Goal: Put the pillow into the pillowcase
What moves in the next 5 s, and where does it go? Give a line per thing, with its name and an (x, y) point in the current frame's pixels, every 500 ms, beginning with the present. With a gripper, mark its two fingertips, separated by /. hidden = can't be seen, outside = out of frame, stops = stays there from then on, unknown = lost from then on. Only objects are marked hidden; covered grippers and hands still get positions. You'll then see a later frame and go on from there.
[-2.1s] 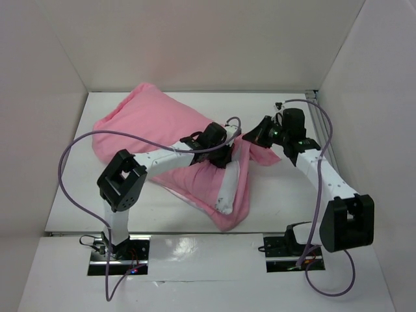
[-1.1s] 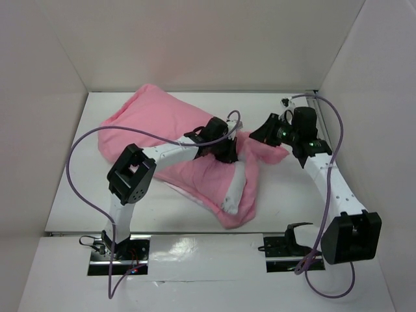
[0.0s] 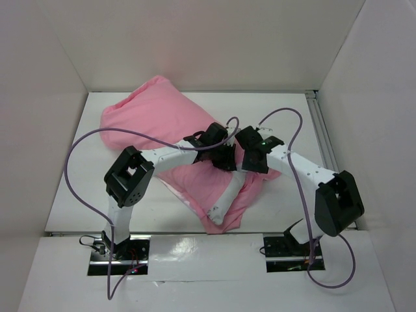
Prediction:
pink pillowcase: (185, 148) (185, 148) (185, 149) (186, 154) (191, 156) (196, 156) (194, 155) (178, 146) (168, 144) (168, 140) (168, 137)
white pillow: (177, 146) (177, 146) (177, 148) (178, 152) (183, 154) (187, 154) (185, 153) (172, 144) (162, 142) (161, 138) (160, 134)
robot's left gripper: (234, 173)/(234, 173) (233, 175)/(233, 175) (234, 176)/(234, 176) (234, 182)/(234, 182) (247, 176)/(247, 176) (245, 183)/(245, 183) (242, 180)/(242, 180) (233, 150)/(233, 150) (204, 165)/(223, 174) (186, 181)/(205, 191) (205, 163)/(205, 163)
robot's right gripper: (249, 169)/(260, 171) (260, 165)/(260, 165) (249, 153)/(249, 153) (257, 146)/(257, 146) (260, 141)/(260, 141) (260, 121)/(272, 125) (262, 153)/(273, 157) (258, 163)/(276, 172) (252, 169)/(269, 177) (249, 170)/(266, 178) (236, 165)/(251, 172)

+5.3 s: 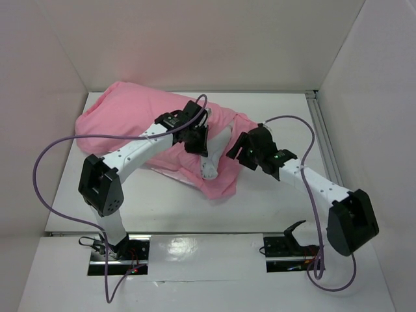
pink pillowcase: (168, 135) (168, 135) (169, 135) (170, 135) (172, 131) (178, 133) (180, 134) (179, 134) (180, 131) (181, 128) (187, 135)
white pillow: (159, 132) (159, 132) (159, 131) (161, 130) (164, 124) (169, 125) (171, 127) (171, 127) (171, 125) (172, 122) (177, 130)
robot's left gripper: (206, 155)/(206, 155) (207, 154)/(207, 154) (208, 151)/(208, 151) (207, 146)/(207, 146) (201, 154)/(201, 154) (206, 153)/(216, 151) (206, 148)/(221, 150) (215, 155)/(215, 155) (213, 149)/(213, 149) (212, 146)/(212, 146) (225, 142)/(227, 143)
robot's right gripper: (227, 154)/(240, 161) (223, 151)/(234, 158) (225, 154)/(225, 154) (216, 161)/(216, 161) (207, 172)/(207, 172) (211, 162)/(230, 156) (235, 154)/(245, 155) (233, 152)/(242, 157) (237, 134)/(237, 134) (237, 134)/(237, 134) (253, 117)/(265, 122)

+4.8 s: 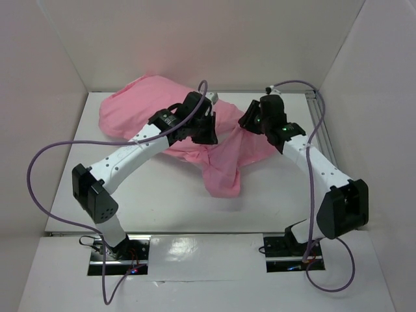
pink pillowcase: (183, 127) (191, 146) (188, 139) (184, 133) (184, 123) (181, 120) (181, 120) (180, 119) (177, 117) (177, 117) (182, 113)
white pillow: (173, 121) (183, 140) (181, 135) (178, 130) (179, 121) (177, 119) (177, 119) (177, 118) (175, 117) (175, 116) (180, 113)
robot's left gripper: (217, 142)/(217, 142) (240, 146)/(252, 151) (212, 166)/(226, 173) (247, 170)/(247, 170) (175, 129)/(190, 128) (95, 184)/(106, 164) (117, 174)/(122, 157) (123, 156)/(125, 152) (114, 142)/(114, 142) (112, 141)/(112, 141) (112, 135)/(112, 135)
robot's right gripper: (240, 121)/(246, 124) (261, 134)/(273, 139) (247, 168)/(259, 172) (251, 172)/(251, 172) (256, 113)/(266, 121) (264, 144)/(278, 155) (263, 152)/(277, 162) (263, 153)/(278, 163) (257, 151)/(271, 164) (254, 134)/(255, 152) (265, 129)/(265, 129)

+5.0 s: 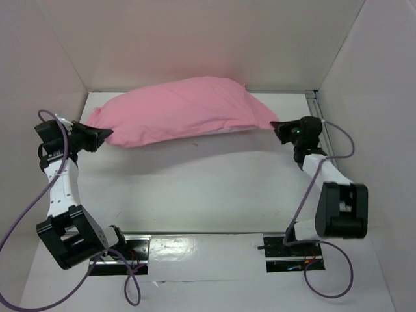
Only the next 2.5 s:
pink pillowcase: (183, 112) (199, 138) (200, 132) (201, 134) (199, 130) (198, 129)
white pillow: (180, 112) (195, 139) (198, 133) (199, 135) (197, 131) (197, 129)
robot's left gripper: (110, 131)/(110, 131) (104, 118)/(104, 118) (83, 81)/(83, 81) (122, 112)/(132, 102) (125, 115)/(139, 106) (139, 136)/(152, 129)
robot's right gripper: (273, 122)/(273, 122) (304, 106)/(304, 106) (340, 77)/(340, 77) (280, 95)/(296, 106) (267, 94)/(287, 101) (241, 121)/(255, 125)

